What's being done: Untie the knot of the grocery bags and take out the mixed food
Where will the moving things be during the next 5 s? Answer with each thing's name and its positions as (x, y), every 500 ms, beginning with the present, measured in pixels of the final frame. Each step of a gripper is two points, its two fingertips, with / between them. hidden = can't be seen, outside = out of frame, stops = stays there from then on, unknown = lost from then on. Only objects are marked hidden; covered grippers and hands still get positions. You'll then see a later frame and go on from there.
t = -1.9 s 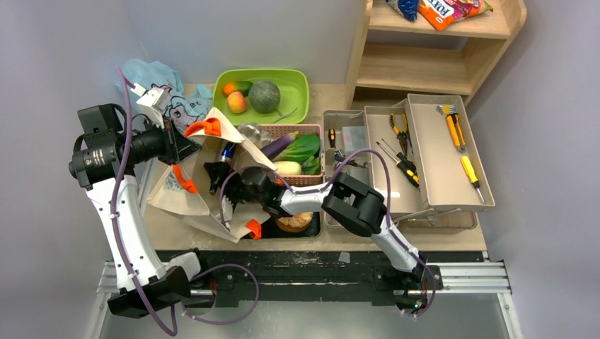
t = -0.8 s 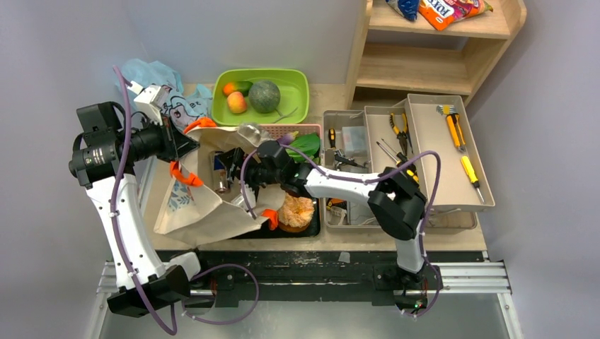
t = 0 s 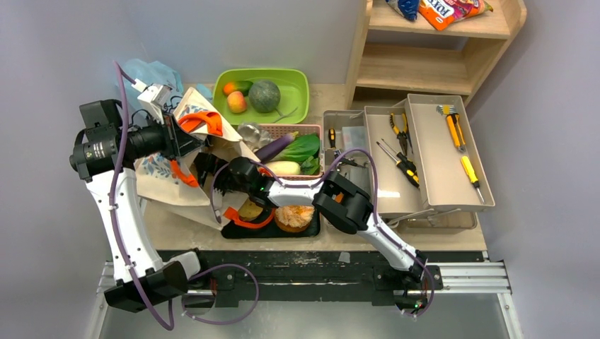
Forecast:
blue and silver drink can: (205, 152) hidden (214, 150) (214, 154) (205, 152) (196, 146) (205, 119) (214, 103) (217, 99) (224, 103) (235, 101)
floral tote bag with orange handles: (198, 162) (195, 157) (197, 158) (204, 167) (196, 171) (176, 175) (176, 182) (179, 185) stops
robot's left gripper: (206, 143)/(206, 143) (208, 143)/(208, 143) (208, 141)/(208, 141) (197, 130)/(197, 130) (180, 130)/(180, 130) (147, 137)/(147, 137) (141, 123)/(170, 123) (182, 113)/(206, 129) (206, 111)/(223, 123) (221, 119)/(232, 125) (233, 116)/(242, 123)
robot's right gripper: (206, 161)/(192, 154) (203, 153)/(189, 146) (205, 152)/(200, 149) (216, 157)/(214, 147) (203, 156)/(204, 142) (194, 152)/(196, 138) (196, 127)/(201, 116) (218, 91)/(224, 84) (214, 95)/(219, 89) (216, 100)/(223, 93) (223, 100)/(234, 90)

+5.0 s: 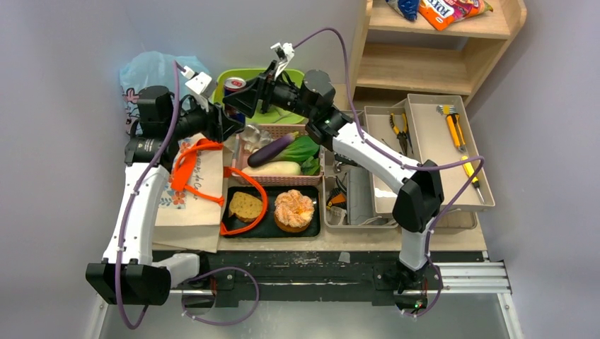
blue and silver drink can: (234, 101) (244, 95) (341, 78) (394, 75) (393, 68) (387, 57) stops
robot's left gripper: (232, 116)/(242, 123) (242, 113)/(250, 120) (241, 101)/(258, 116) (243, 99)/(260, 114) (238, 99)/(258, 116) (235, 100)/(255, 118) (234, 103)/(255, 120) (228, 110)/(251, 125) (227, 165)/(239, 180) (249, 191)/(265, 195) (260, 195)/(273, 195)
robot's right gripper: (223, 100)/(233, 89) (232, 103)/(238, 97) (323, 76)/(336, 74) (400, 66)/(413, 71) (384, 62)/(397, 64) (379, 49)/(392, 50) (373, 47)/(394, 50) (373, 47)/(401, 49) (381, 55)/(411, 56) stops

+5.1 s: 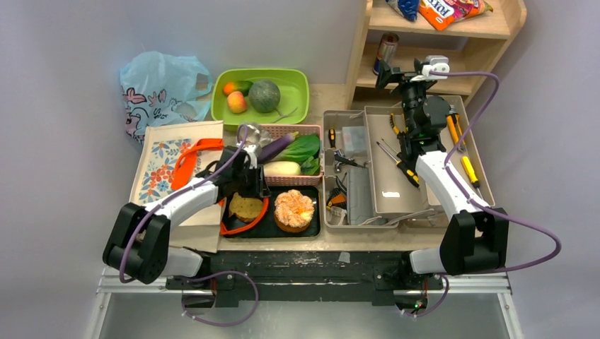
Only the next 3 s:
floral tote bag with orange handles: (180, 185) (175, 188) (149, 175) stops
robot's left gripper: (265, 195)/(269, 195) (228, 162)/(228, 162) (161, 131)/(161, 131) (148, 145)/(164, 144) (81, 122)/(123, 121) (166, 108)/(197, 123) (207, 127)/(231, 132)
robot's right gripper: (382, 60)/(412, 59) (382, 68)/(413, 66) (379, 73)/(408, 71) (375, 75)/(404, 73) (370, 79)/(399, 75) (364, 90)/(392, 81) (357, 127)/(382, 115)

